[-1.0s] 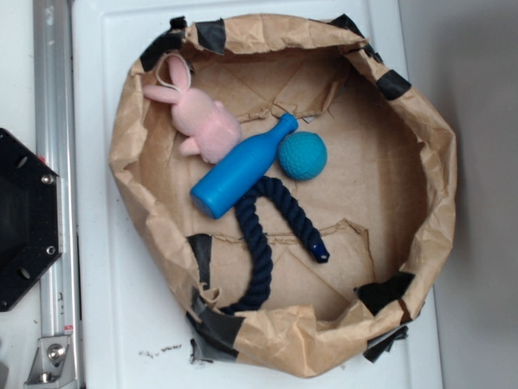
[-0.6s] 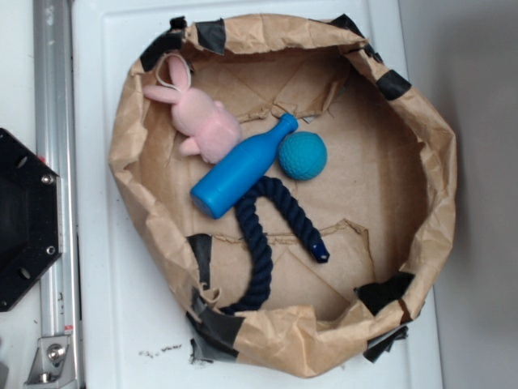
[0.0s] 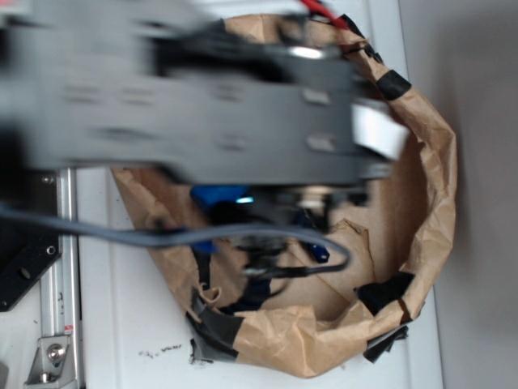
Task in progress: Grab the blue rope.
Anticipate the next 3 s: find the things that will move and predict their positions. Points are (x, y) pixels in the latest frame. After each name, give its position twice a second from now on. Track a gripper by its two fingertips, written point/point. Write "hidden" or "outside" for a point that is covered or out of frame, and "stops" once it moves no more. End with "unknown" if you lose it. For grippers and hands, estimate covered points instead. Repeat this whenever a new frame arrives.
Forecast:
dark blue rope: (269, 237) (269, 237) (269, 237) (260, 231) (243, 213) (228, 196) (233, 205)
teal ball: hidden hidden (316, 180) (306, 183) (295, 182) hidden hidden
blue plastic bottle: (240, 169) hidden (242, 170) (240, 164) (237, 157) hidden (251, 118)
pink plush bunny: hidden (200, 118) (200, 118) (198, 113) (197, 108) hidden (193, 97)
black robot gripper: (271, 109)/(261, 207) (318, 169)/(298, 255) (329, 205)/(301, 279) (311, 214)/(290, 264) (285, 182)/(277, 210) (275, 117)/(282, 144) (276, 139)/(289, 168)

